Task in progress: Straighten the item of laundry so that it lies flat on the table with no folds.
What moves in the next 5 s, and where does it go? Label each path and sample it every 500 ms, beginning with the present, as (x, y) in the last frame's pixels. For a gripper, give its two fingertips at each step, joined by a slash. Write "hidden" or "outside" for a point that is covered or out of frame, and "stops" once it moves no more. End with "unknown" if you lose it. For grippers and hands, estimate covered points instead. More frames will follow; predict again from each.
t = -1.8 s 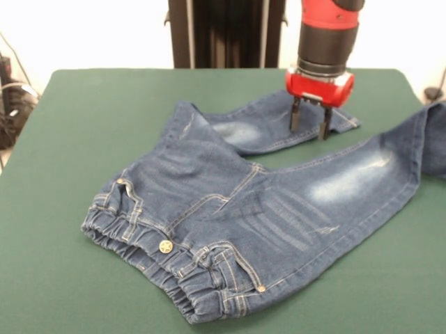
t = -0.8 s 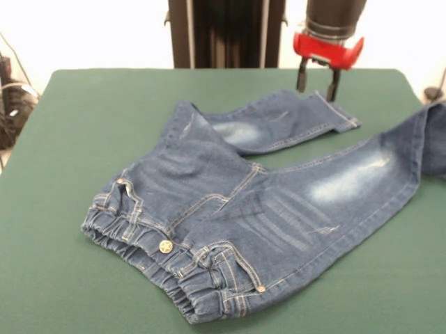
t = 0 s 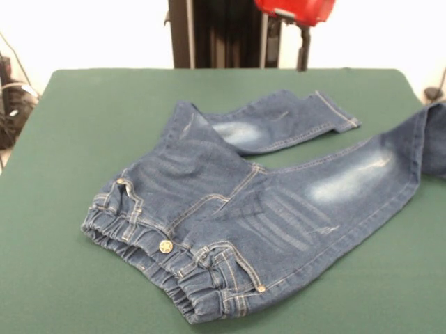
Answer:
gripper: (302, 71)/(280, 63) (295, 71)/(273, 63) (288, 75)/(266, 67) (294, 83)/(272, 75) (304, 95)/(285, 85) (314, 103)/(296, 93) (321, 107)/(304, 96) (323, 118)/(307, 107) (313, 135)/(299, 123) (308, 144)/(294, 132) (315, 131)/(301, 119)

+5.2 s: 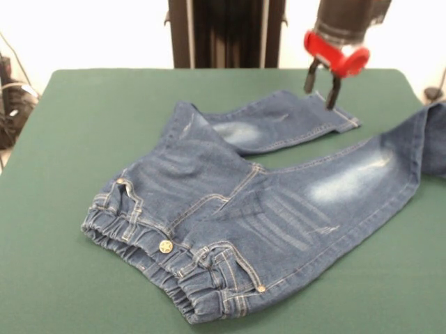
gripper: (328, 105)/(313, 93) (332, 68)/(315, 57) (245, 52)/(235, 41) (192, 51)/(186, 41) (199, 66)/(189, 56) (227, 84)/(214, 74) (248, 94)/(234, 84) (263, 104)/(248, 93) (279, 110)/(266, 99) (297, 116)/(285, 104) (302, 121)/(292, 109)

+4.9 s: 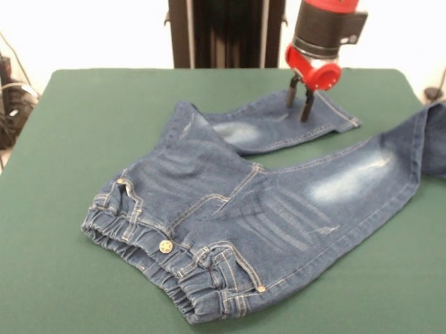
gripper: (301, 120)/(291, 108) (305, 126)/(296, 114) (304, 131)/(295, 118) (299, 135)/(291, 123) (303, 135)/(296, 123) (309, 124)/(301, 111) (328, 110)/(319, 97) (336, 113)/(326, 101) (328, 121)/(319, 109) (324, 123)/(315, 111) (328, 122)/(320, 110)

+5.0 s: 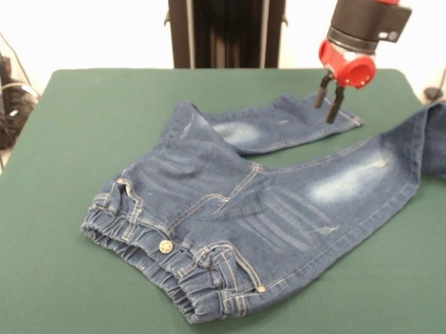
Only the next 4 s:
gripper: (328, 122)/(320, 110) (339, 117)/(330, 106) (347, 111)/(338, 100) (358, 97)/(348, 86) (361, 78)/(355, 66) (353, 69)/(349, 57) (344, 71)/(341, 58) (319, 84)/(318, 70) (304, 95)/(303, 81)

